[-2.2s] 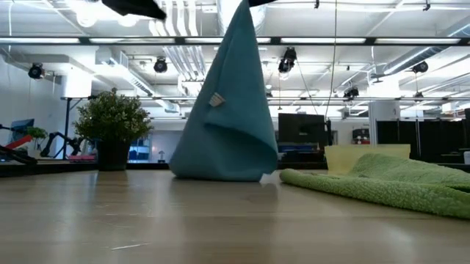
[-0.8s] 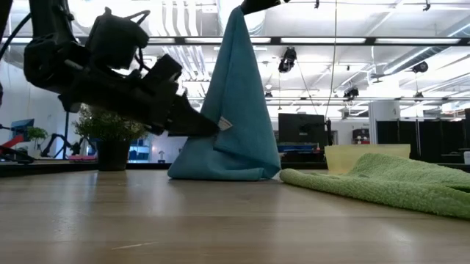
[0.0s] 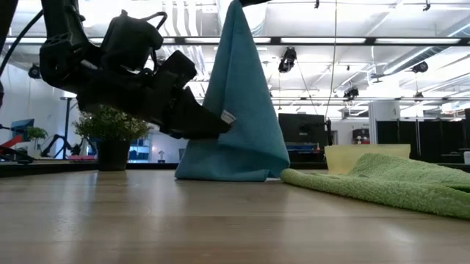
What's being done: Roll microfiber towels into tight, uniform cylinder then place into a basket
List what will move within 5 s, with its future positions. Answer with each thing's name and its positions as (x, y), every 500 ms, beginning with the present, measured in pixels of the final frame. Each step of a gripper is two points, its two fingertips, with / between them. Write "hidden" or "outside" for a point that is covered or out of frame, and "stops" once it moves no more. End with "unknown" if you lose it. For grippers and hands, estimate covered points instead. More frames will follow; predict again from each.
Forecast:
blue microfiber towel: (234, 118) (234, 118) (234, 118) (221, 107) (184, 93) (173, 94) (203, 98) (204, 100) (186, 106) (165, 114) (147, 120)
robot's left gripper: (229, 130)/(231, 124) (230, 130)/(231, 124) (229, 133)/(229, 132) (204, 111)/(204, 111) (144, 16)/(144, 16) (147, 10)/(147, 10) (150, 21)/(150, 21) (152, 30)/(152, 30) (143, 13)/(143, 13) (66, 79)/(66, 79) outside
robot's right gripper: (235, 7)/(235, 7) (236, 7)/(236, 7) (235, 6)/(236, 6) (241, 11)/(241, 11) (249, 33)/(249, 33) (234, 30)/(234, 30) (243, 6)/(243, 6) (246, 33)/(246, 33) (251, 1)/(251, 1) (268, 59)/(268, 59) (274, 64)/(274, 64)

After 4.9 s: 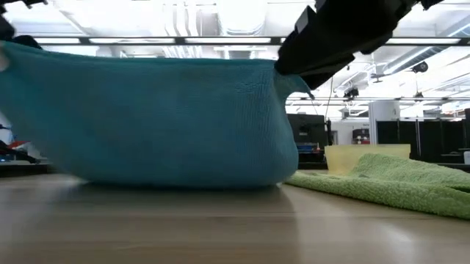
blue microfiber towel: (149, 120) (149, 143) (162, 155) (165, 159) (166, 163) (167, 166) (169, 168) (165, 172) (165, 175) stops
robot's left gripper: outside (51, 98)/(51, 98) (99, 111)/(99, 111) (118, 129)/(118, 129) (118, 138)/(118, 138) (118, 143)/(118, 143) (121, 144)/(121, 144) (122, 146)/(122, 149) (123, 139)/(124, 149) (119, 122)/(117, 130) (118, 133)/(107, 138)
robot's right gripper: (275, 70)/(275, 70) (260, 107)/(260, 107) (256, 129)/(256, 129) (264, 141)/(264, 141) (260, 143)/(260, 143) (258, 158)/(258, 158) (259, 156)/(259, 156) (261, 165)/(261, 165) (260, 163)/(261, 159) (277, 145)/(278, 138) (290, 151)/(286, 146)

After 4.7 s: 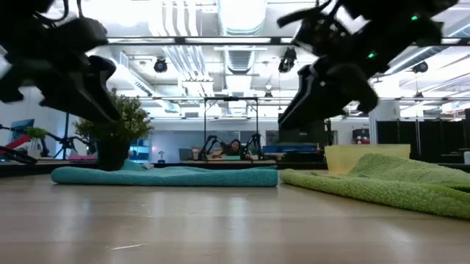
blue microfiber towel: (164, 176) (164, 176) (164, 176) (150, 177) (140, 179) (138, 180) (137, 180) (124, 182) stops
robot's left gripper: (120, 113)/(111, 117) (116, 154)/(104, 160) (107, 173)/(94, 180) (82, 182)/(67, 183) (123, 143)/(108, 132) (114, 142)/(103, 142) (71, 181)/(58, 183) (39, 185)/(20, 185) (63, 185)/(40, 179) (73, 97)/(37, 79) (85, 132)/(67, 132)
robot's right gripper: (281, 129)/(279, 125) (283, 155)/(280, 149) (269, 143)/(269, 138) (257, 134)/(258, 132) (252, 132)/(253, 133) (267, 140)/(268, 140) (254, 152)/(254, 152) (234, 180)/(234, 180) (228, 170)/(228, 170) (212, 92)/(212, 92) (160, 114)/(160, 114)

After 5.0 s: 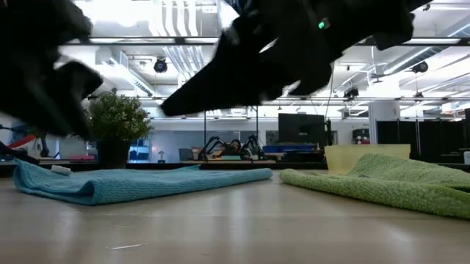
blue microfiber towel: (128, 183) (128, 183) (127, 184) (125, 184) (123, 184) (116, 185) (108, 184) (107, 183) (107, 162) (108, 155) (109, 154)
robot's left gripper: (85, 132)/(67, 132) (31, 179)/(2, 187) (32, 181)/(2, 188) (25, 183)/outside (23, 184)/outside outside outside outside outside outside outside
robot's right gripper: (160, 114)/(160, 114) (119, 154)/(122, 144) (119, 178)/(121, 155) (128, 203)/(126, 181) (121, 208)/(122, 198) (119, 202)/(119, 201) (116, 175)/(116, 175) (106, 162)/(106, 162) (103, 94)/(104, 94) (111, 82)/(111, 82) (117, 68)/(117, 68)

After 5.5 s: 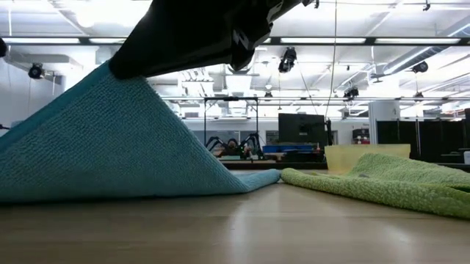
blue microfiber towel: (110, 152) (110, 152) (109, 152) (104, 146) (101, 123) (108, 127) (113, 146) (113, 162) (112, 177) (112, 179) (112, 187)
robot's left gripper: outside outside outside outside outside outside (45, 127)/(44, 127) (48, 135)/(48, 136) (59, 147)/(55, 150) (64, 146)/(46, 160) (34, 108)/(7, 118)
robot's right gripper: (119, 71)/(119, 71) (118, 69)/(118, 69) (118, 69)/(118, 69) (126, 63)/(127, 63) outside (207, 16)/(207, 16) (226, 103)/(226, 103) (224, 128)/(224, 128) (226, 149)/(226, 149) (225, 156)/(229, 149) (225, 144)/(234, 133)

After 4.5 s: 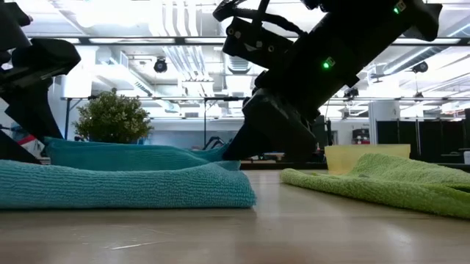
blue microfiber towel: (112, 179) (112, 187) (112, 187) (112, 188) (106, 190) (104, 192) (102, 193) (101, 194) (101, 194) (103, 194) (105, 194)
robot's left gripper: (64, 146)/(46, 160) (34, 108)/(7, 118) (2, 122)/outside (52, 129)/(22, 145) (9, 175)/outside outside outside outside outside outside outside
robot's right gripper: (225, 156)/(229, 149) (225, 144)/(234, 133) (211, 131)/(216, 123) (215, 192)/(216, 184) (217, 194)/(217, 187) (218, 195)/(219, 188) (208, 158)/(209, 152) (209, 156)/(210, 151) (242, 178)/(241, 171) (236, 172)/(233, 159) (221, 189)/(219, 173)

